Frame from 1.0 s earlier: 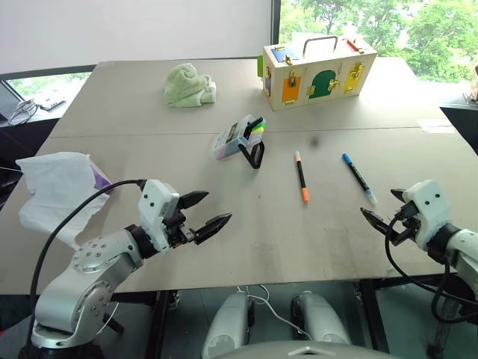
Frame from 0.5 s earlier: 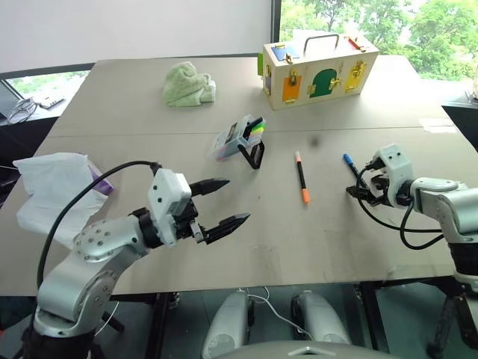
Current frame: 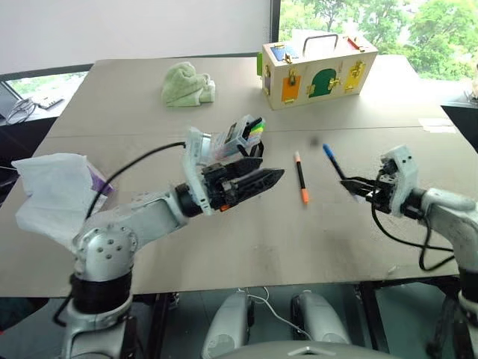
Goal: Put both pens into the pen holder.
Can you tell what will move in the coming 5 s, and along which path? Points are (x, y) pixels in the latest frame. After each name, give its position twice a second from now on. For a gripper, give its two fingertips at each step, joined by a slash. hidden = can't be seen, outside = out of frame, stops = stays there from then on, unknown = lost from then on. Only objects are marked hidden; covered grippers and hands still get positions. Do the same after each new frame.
black pen with blue cap: (341, 174) (285, 184) (267, 122) hidden hidden hidden hidden (235, 135) (243, 132) (235, 133) (243, 135)
left gripper: (263, 159)/(285, 171) (284, 157)/(289, 159) (267, 97)/(273, 100) (275, 100)/(280, 105) (275, 106)/(282, 111) (267, 106)/(274, 112) (249, 94)/(275, 121) (263, 119)/(285, 145) (270, 153)/(294, 167) (292, 164)/(315, 169) (296, 166)/(302, 168)
right gripper: (344, 179)/(340, 182) (291, 190)/(288, 197) (320, 158)/(299, 185) (353, 150)/(328, 180) (353, 156)/(328, 186) (354, 156)/(329, 185) (354, 154)/(329, 183) (340, 165)/(316, 189) (339, 175)/(315, 200) (374, 183)/(346, 209) (388, 194)/(358, 223)

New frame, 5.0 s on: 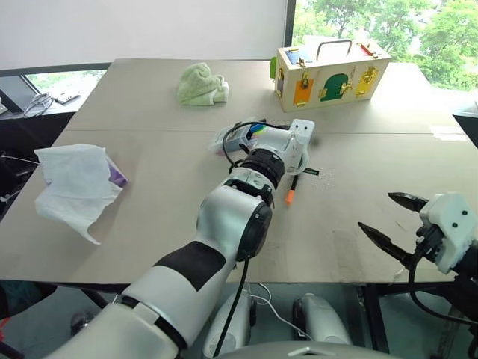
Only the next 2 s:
black pen with orange cap: (296, 178) (319, 49) (274, 95) (261, 116) (244, 135)
left gripper: (296, 166)/(302, 168) (327, 22)/(334, 25) (289, 80)/(293, 87) (272, 91)/(283, 111) (251, 96)/(272, 130)
right gripper: (388, 194)/(358, 223) (367, 182)/(340, 212) (356, 181)/(332, 213) stops

